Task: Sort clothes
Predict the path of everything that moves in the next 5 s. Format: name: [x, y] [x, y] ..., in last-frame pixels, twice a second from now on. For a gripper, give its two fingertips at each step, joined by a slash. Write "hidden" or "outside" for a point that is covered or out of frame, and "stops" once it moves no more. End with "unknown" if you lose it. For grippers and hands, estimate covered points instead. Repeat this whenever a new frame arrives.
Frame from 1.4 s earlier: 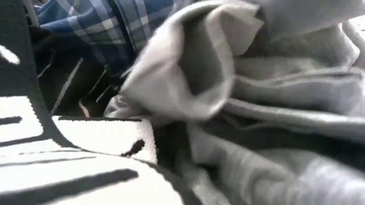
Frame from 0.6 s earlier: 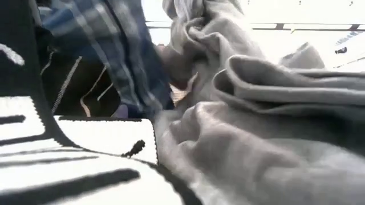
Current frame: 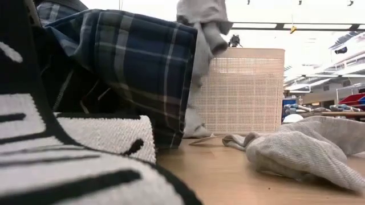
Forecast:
gray shirt: [197, 48] [201, 58] [204, 67] [208, 77] [210, 75] [210, 77] [205, 88] [209, 86] [228, 79] [237, 88] hidden
right gripper: outside outside outside [216, 71]/[224, 75] [203, 51]/[208, 58] [192, 42]/[195, 50] [191, 71]/[194, 74] [197, 64]/[200, 67] [226, 41]/[230, 44] [242, 52]/[248, 55] [256, 43]/[260, 45]

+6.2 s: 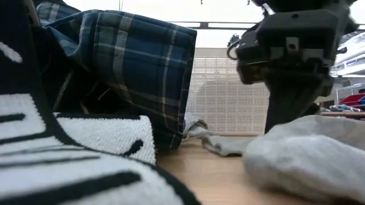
gray ribbed sock with tag: [302, 155] [246, 108] [193, 10] hidden hidden hidden hidden hidden hidden hidden hidden
blue plaid boxer shorts: [123, 71] [123, 71] [123, 71] [123, 71] [123, 71] [122, 71] [121, 71] [137, 70] [160, 46] [193, 29] [227, 13]
right gripper: [268, 143]/[277, 145] [242, 63]/[247, 64] outside outside [210, 26]/[217, 37] [234, 14]/[242, 27] outside [352, 65]/[360, 82] [359, 77]/[355, 96] [352, 68]/[346, 90] [344, 60]/[336, 84]

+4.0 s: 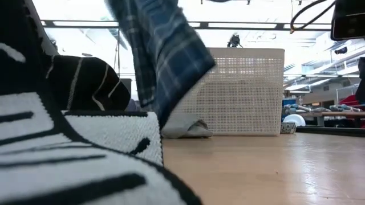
blue plaid boxer shorts: [160, 46] [193, 29] [227, 13] [222, 60] hidden hidden hidden hidden hidden hidden hidden
left gripper: outside outside outside [198, 64]/[202, 61] [210, 80]/[216, 76] [188, 55]/[195, 49] [167, 31]/[174, 22] [147, 21]/[155, 11] [132, 72]/[144, 64] [117, 122]/[134, 117] [118, 120]/[126, 118]
right gripper: [359, 77]/[355, 96] [352, 68]/[346, 90] [344, 60]/[336, 84] [288, 86]/[297, 99] [274, 93]/[283, 104] [279, 87]/[287, 101] [285, 81]/[291, 98] [289, 76]/[293, 95] [283, 77]/[288, 95] [277, 77]/[283, 95] [274, 77]/[281, 94]

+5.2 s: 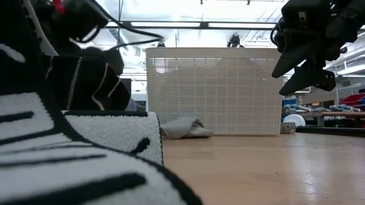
dark striped sock with tag: hidden [130, 59] [161, 14] hidden hidden hidden hidden hidden hidden hidden hidden
left gripper: [119, 120]/[123, 118] [117, 46]/[121, 43] [152, 1]/[156, 0] [139, 32]/[172, 29] [142, 24]/[166, 20] [151, 11]/[146, 4] [138, 32]/[139, 20] [121, 39]/[119, 28] [94, 40]/[91, 31] [85, 40]/[82, 31] [86, 43]/[83, 35]
right gripper: [273, 76]/[280, 94] [275, 73]/[280, 92] [271, 69]/[275, 87] [265, 69]/[270, 86] [260, 69]/[267, 86] [265, 54]/[268, 75] [259, 37]/[255, 59] [211, 69]/[214, 83] [170, 84]/[181, 93] [169, 83]/[180, 92] [176, 96]/[185, 99]

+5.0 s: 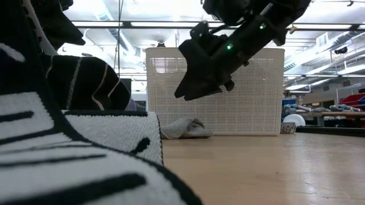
small gray sock: [182, 129] [180, 130] [180, 75] [181, 10] hidden hidden hidden hidden hidden hidden hidden
navy Puma underwear: [64, 133] [64, 133] [64, 133] [64, 133] [64, 133] [64, 133] [64, 133] [64, 133] [64, 133] [68, 130] [73, 128]
black striped sock: [86, 87] [86, 87] [86, 87] [86, 87] [86, 87] [86, 87] [86, 87] [86, 87] [86, 87] [94, 87] [105, 86]
left gripper: [86, 43]/[83, 35] [85, 44]/[83, 36] [86, 45]/[84, 36] [88, 42]/[87, 35] [90, 40]/[88, 32] [92, 33]/[91, 23] [83, 42]/[80, 33] [71, 55]/[66, 48] [59, 69]/[51, 63] [64, 69]/[56, 64] [73, 65]/[66, 62]
right gripper: [176, 96]/[185, 99] [181, 116]/[187, 118] [178, 55]/[183, 57] [183, 8]/[188, 9] [201, 34]/[206, 37] [214, 6]/[219, 11] [248, 5]/[253, 11] [288, 12]/[292, 16] [327, 19]/[332, 21] outside outside

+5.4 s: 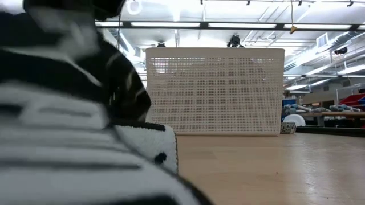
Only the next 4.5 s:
navy Puma underwear: [77, 125] [111, 101] [110, 104] [104, 116] [104, 121] [120, 94] [130, 20] [133, 3] [141, 8] [182, 20]
black striped sock: [114, 85] hidden hidden [114, 77] [117, 81] hidden hidden hidden hidden hidden
left gripper: [80, 63]/[74, 60] [98, 20]/[92, 17] [95, 33]/[88, 32] [87, 58]/[78, 58] [80, 71]/[73, 71] [100, 23]/[94, 23] outside outside outside outside
right gripper: outside [332, 6]/[329, 18] [322, 7]/[321, 19] [320, 7]/[320, 19] [319, 7]/[319, 19] [311, 11]/[312, 21] [307, 7]/[309, 19] [292, 3]/[297, 16] [270, 14]/[279, 24] [257, 23]/[268, 31]

